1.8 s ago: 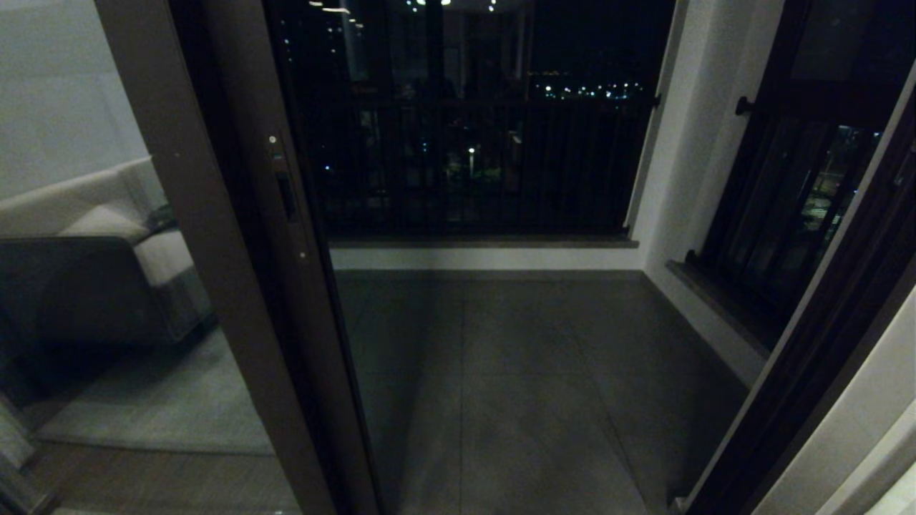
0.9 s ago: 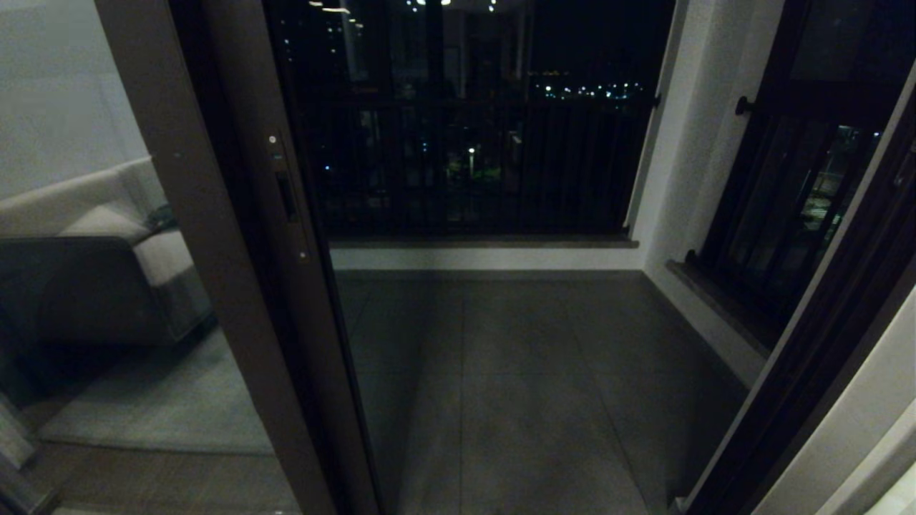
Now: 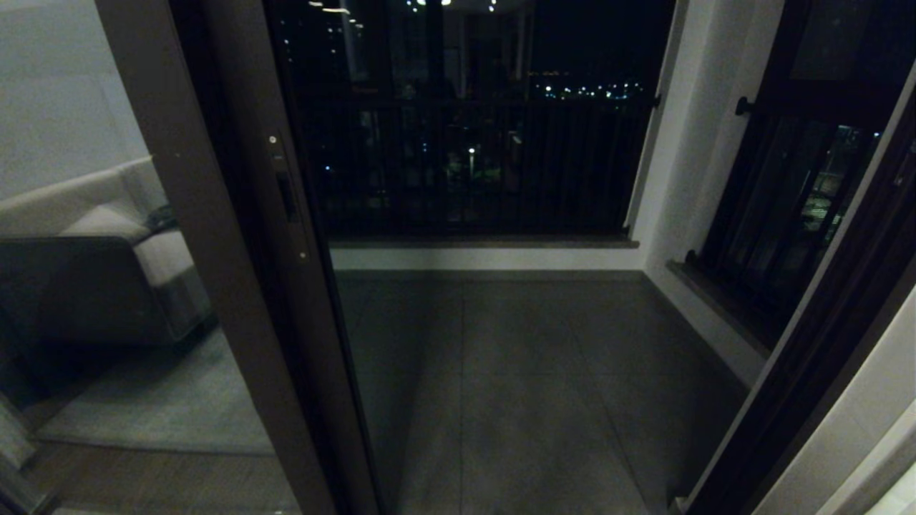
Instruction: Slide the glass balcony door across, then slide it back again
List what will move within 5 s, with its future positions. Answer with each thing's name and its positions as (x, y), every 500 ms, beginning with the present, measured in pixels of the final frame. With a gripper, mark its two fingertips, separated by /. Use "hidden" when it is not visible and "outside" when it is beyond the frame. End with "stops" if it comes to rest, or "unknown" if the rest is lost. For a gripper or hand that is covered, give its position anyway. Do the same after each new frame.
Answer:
robot's left gripper: outside (33, 432)/(36, 433) (156, 223)/(159, 223) (252, 160)/(254, 159) (291, 180)/(293, 180) (289, 188)/(323, 181) (292, 196)/(341, 193) (293, 194)/(347, 194) (292, 191)/(349, 193) (298, 189)/(355, 191) (306, 189)/(363, 191)

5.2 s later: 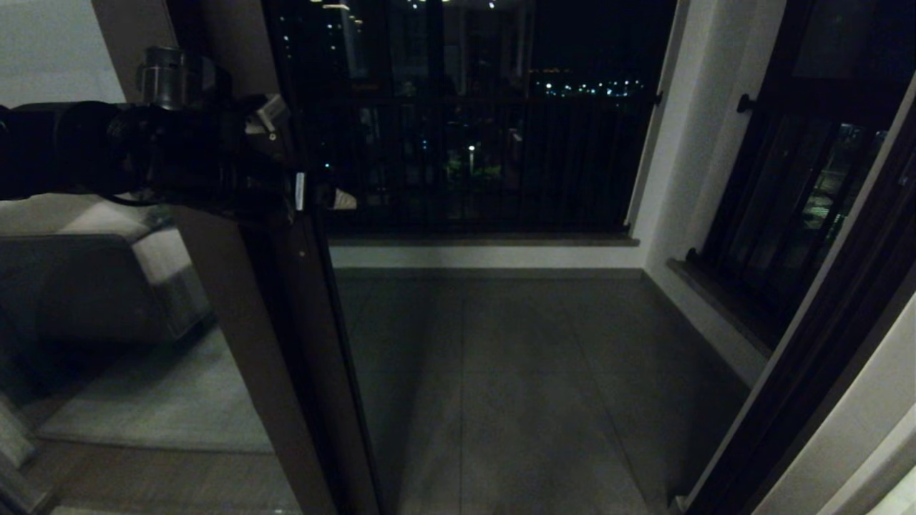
sliding glass door: (283, 243) (285, 243) (286, 243) (289, 243) (294, 243) (306, 243) (314, 243) (318, 243) (323, 243) (331, 242) (338, 242)
robot's left gripper: (310, 188)/(366, 191) (316, 187)/(373, 190) (324, 186)/(380, 190) (329, 184)/(386, 188) (339, 180)/(396, 185) (353, 181)/(409, 187) (366, 186)/(424, 193) (377, 185)/(434, 193) (387, 186)/(445, 194) (400, 185)/(459, 194) (414, 187)/(473, 198)

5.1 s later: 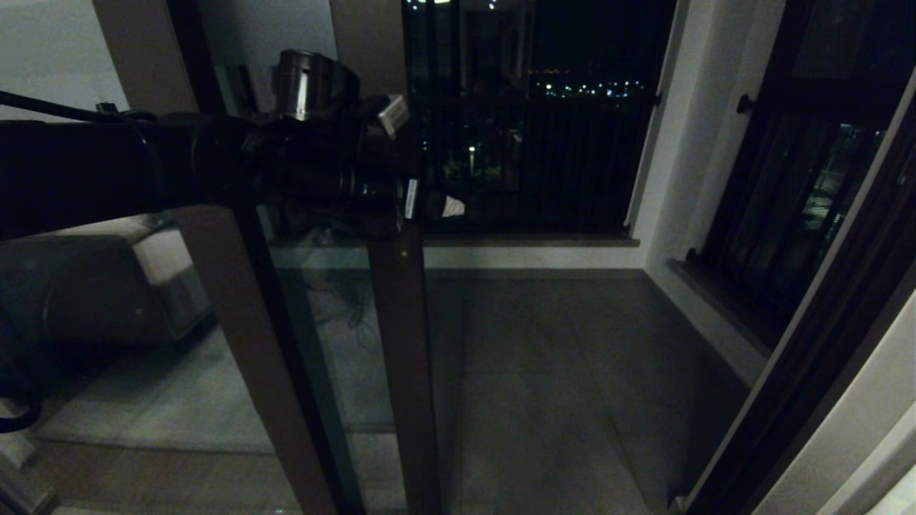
sliding glass door: (339, 242) (345, 242) (351, 241) (356, 240) (361, 240) (365, 240) (369, 240) (373, 240) (381, 239) stops
robot's left gripper: (416, 187)/(474, 198) (432, 189)/(492, 201) (445, 191)/(505, 204) (452, 192)/(512, 206) (461, 192)/(522, 207) (469, 194)/(530, 209) (476, 195)/(539, 212) (482, 193)/(545, 210) (494, 188)/(558, 205) (495, 188)/(560, 205) (483, 201)/(551, 219)

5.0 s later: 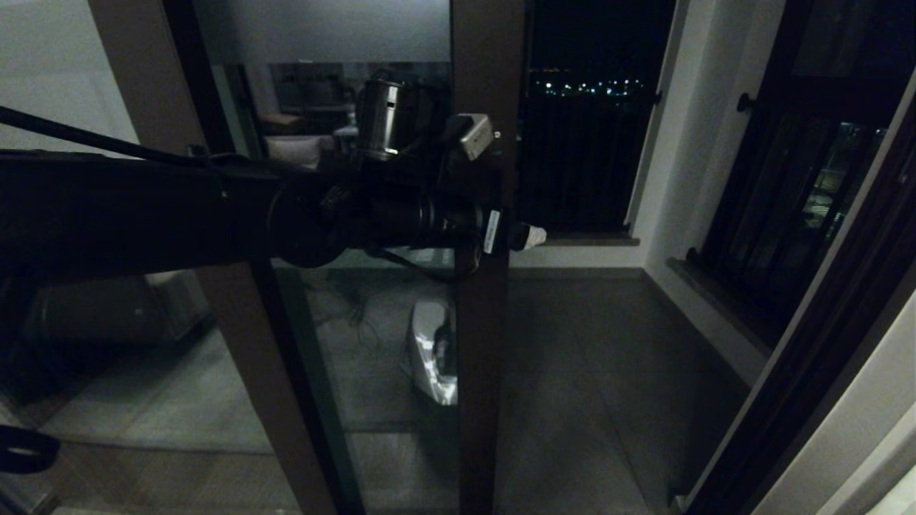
robot's left gripper: (483, 201)/(551, 219) (364, 201)/(445, 225) (17, 213)/(91, 221) outside outside outside outside outside stops
robot's right gripper: outside outside outside outside outside outside outside outside outside outside (875, 295)/(877, 294)

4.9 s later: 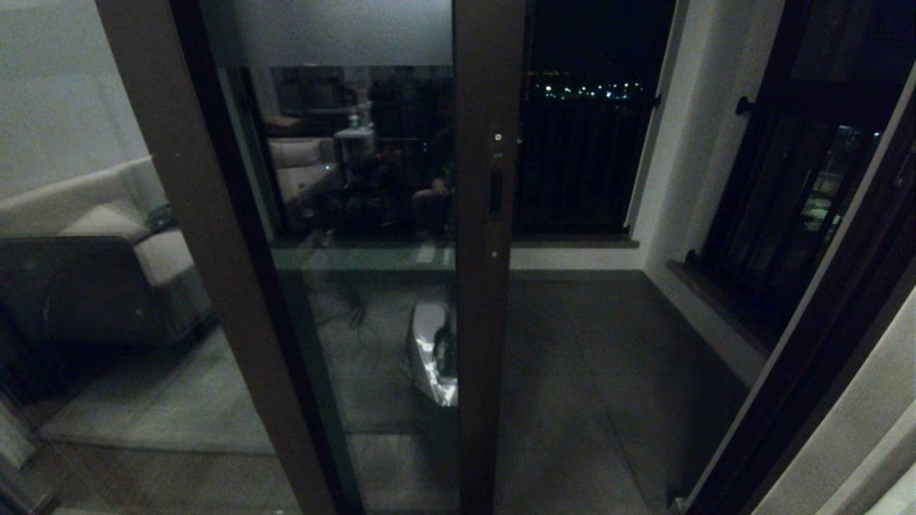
robot's right gripper: outside (629, 180)/(632, 180) (549, 178)/(551, 178) (496, 186)/(498, 185) (492, 192)/(494, 192) (507, 185)/(510, 184) (506, 180)/(509, 180) (510, 180)/(513, 180) (514, 179)/(516, 179) (521, 177)/(524, 177) (529, 176)/(531, 176)

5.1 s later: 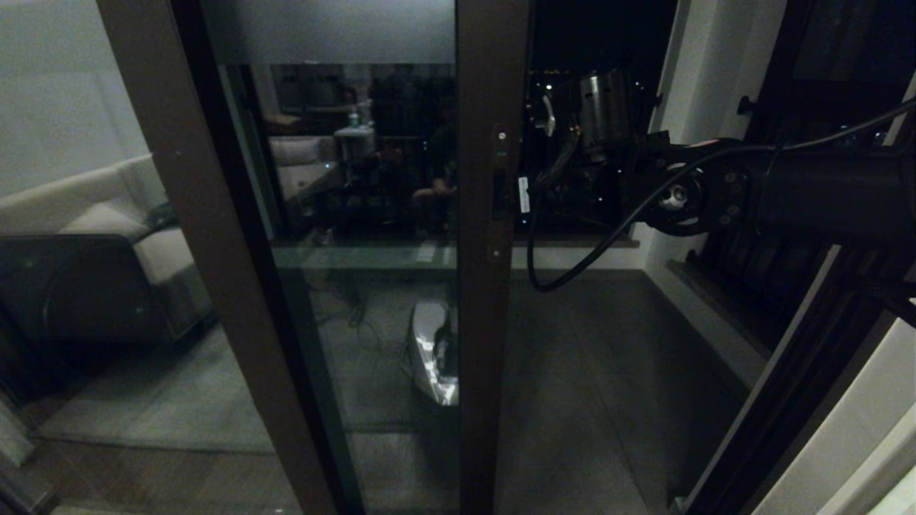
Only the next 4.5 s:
sliding glass door: (388, 239) (389, 239) (391, 239) (397, 238) (403, 237) (411, 237) (417, 237) (425, 236) (435, 236) (445, 236)
robot's right gripper: (530, 176)/(532, 176) (539, 177)/(541, 176) (542, 177)/(545, 177) (550, 180)/(552, 180) (559, 185)/(561, 185) (579, 185)/(581, 185) (592, 183)/(594, 183) (611, 185)/(613, 185) (626, 188)/(629, 188) (646, 193)/(648, 193)

